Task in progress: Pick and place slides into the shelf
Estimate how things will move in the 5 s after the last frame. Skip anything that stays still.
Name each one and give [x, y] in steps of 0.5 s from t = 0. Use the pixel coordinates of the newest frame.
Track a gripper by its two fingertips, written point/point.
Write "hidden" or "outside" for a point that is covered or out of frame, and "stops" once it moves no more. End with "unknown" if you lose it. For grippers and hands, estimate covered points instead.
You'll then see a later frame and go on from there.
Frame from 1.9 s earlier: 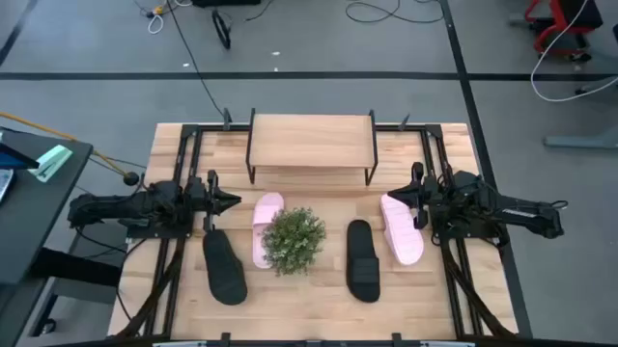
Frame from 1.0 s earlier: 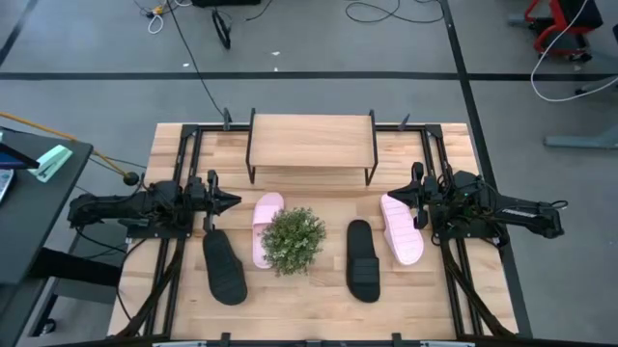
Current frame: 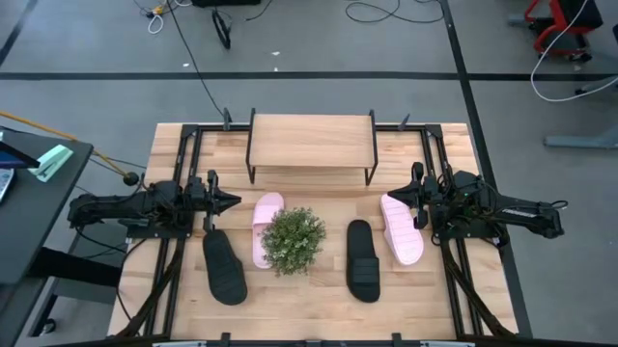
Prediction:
robot's left gripper: [241, 199]/[241, 201] [241, 199]/[241, 201] [241, 199]/[241, 201] [241, 199]/[241, 201] [241, 196]/[241, 198] [233, 179]/[233, 180] [225, 156]/[225, 157] [276, 176]/[276, 177] [254, 215]/[254, 216] [226, 202]/[226, 203] [228, 191]/[228, 193]
robot's right gripper: [387, 194]/[387, 193] [387, 194]/[387, 193] [387, 194]/[387, 193] [387, 194]/[387, 193] [387, 194]/[387, 193] [389, 187]/[389, 186] [406, 187]/[405, 186] [434, 202]/[433, 201] [425, 217]/[425, 216] [428, 274]/[428, 274] [431, 287]/[431, 278]

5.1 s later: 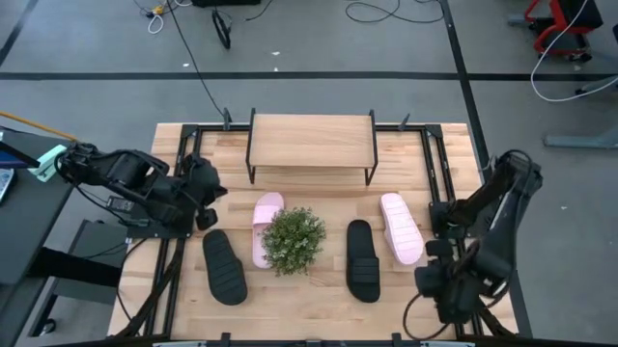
robot's right gripper: [430, 289]/[427, 276] [426, 278]/[424, 253] [408, 269]/[407, 243] [400, 269]/[399, 244] [399, 270]/[403, 246] [402, 266]/[413, 246] [390, 240]/[405, 225] [387, 224]/[402, 218] [388, 218]/[403, 211] [393, 221]/[406, 212] [415, 250]/[421, 237]

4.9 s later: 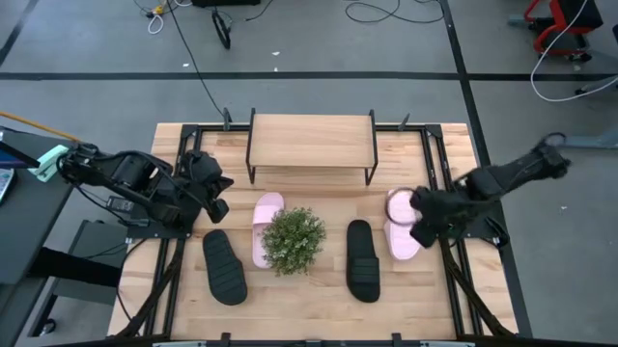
robot's left gripper: [234, 182]/[235, 183] [242, 187]/[243, 189] [244, 190]/[245, 192] [244, 191]/[244, 192] [244, 194]/[244, 195] [243, 195]/[244, 196] [243, 195]/[244, 196] [243, 195]/[244, 196] [244, 188]/[245, 190] stops
robot's right gripper: [412, 238]/[420, 226] [432, 282]/[433, 268] [427, 303]/[427, 284] [423, 319]/[418, 293] [405, 341]/[403, 320] [415, 339]/[410, 313] [431, 343]/[419, 317] [412, 300]/[407, 277] [398, 280]/[399, 260] [388, 269]/[392, 250] [390, 264]/[396, 247]

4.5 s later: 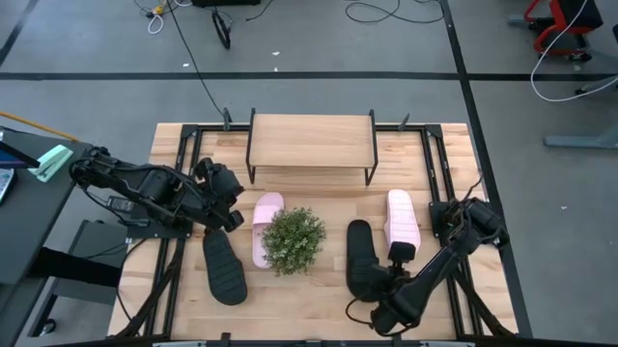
pink slide sandal: [402, 225] [402, 224] [403, 223] [404, 223] [408, 227] [396, 224] [370, 213] [347, 199] [333, 187] stops
robot's left gripper: [244, 188]/[245, 190] [244, 188]/[245, 190] [243, 189]/[245, 192] [243, 194]/[244, 195] [243, 194]/[244, 195] [244, 188]/[245, 189] [254, 185]/[255, 186] [264, 190]/[264, 192] [285, 186]/[285, 188] [289, 186]/[290, 192] [301, 196]/[303, 205]
robot's right gripper: [388, 269]/[392, 250] [390, 264]/[396, 247] [399, 252]/[404, 236] [401, 251]/[403, 244] [418, 251]/[419, 248] [431, 211]/[433, 210] [406, 205]/[406, 203] [371, 179]/[371, 178] [356, 166]/[356, 165] stops

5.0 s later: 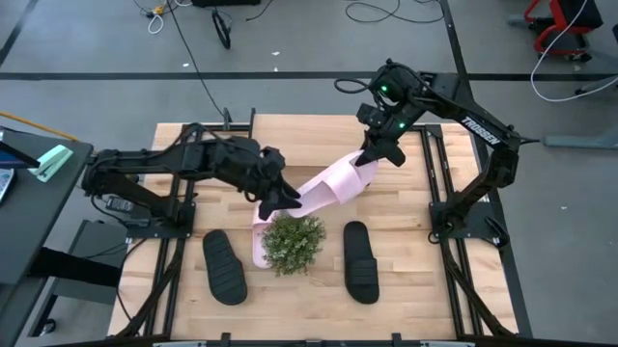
pink slide sandal: [330, 183] [329, 183] [328, 182] [326, 182] [329, 176] [338, 159] [355, 135] [356, 120] [353, 128] [351, 126] [352, 115]
robot's left gripper: [301, 196]/[303, 205] [289, 180]/[293, 190] [288, 179]/[292, 191] [297, 183]/[299, 192] [301, 184]/[302, 188] [306, 180]/[307, 184] [335, 149]/[336, 149] [348, 140]/[350, 138] [351, 153]/[353, 151] [349, 148]/[351, 145] [347, 140]/[349, 138]
robot's right gripper: [355, 164]/[354, 163] [357, 165]/[356, 164] [356, 165]/[356, 163] [355, 166]/[354, 164] [354, 159]/[353, 154] [375, 124]/[378, 108] [408, 125]/[413, 111] [435, 130]/[438, 114] stops

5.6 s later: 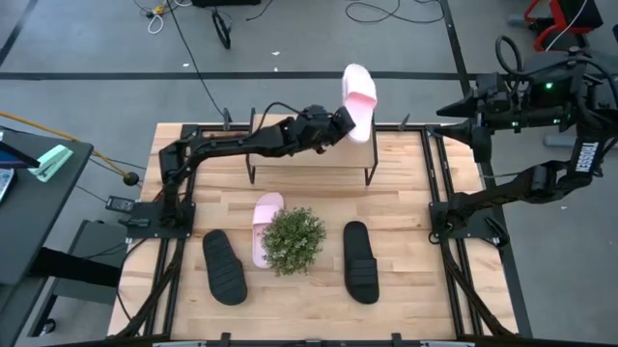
pink slide sandal: [359, 103] [361, 113] [361, 116] [362, 120] [360, 122] [357, 126] [356, 128] [356, 127] [355, 129] stops
robot's left gripper: [353, 128]/[355, 125] [357, 135]/[360, 132] [356, 135]/[359, 132] [357, 142]/[360, 139] [357, 145]/[360, 142] [356, 145]/[360, 141] [356, 148]/[363, 142] [357, 148]/[364, 143] [358, 154]/[367, 148] [361, 166]/[371, 160] [356, 137]/[364, 131]

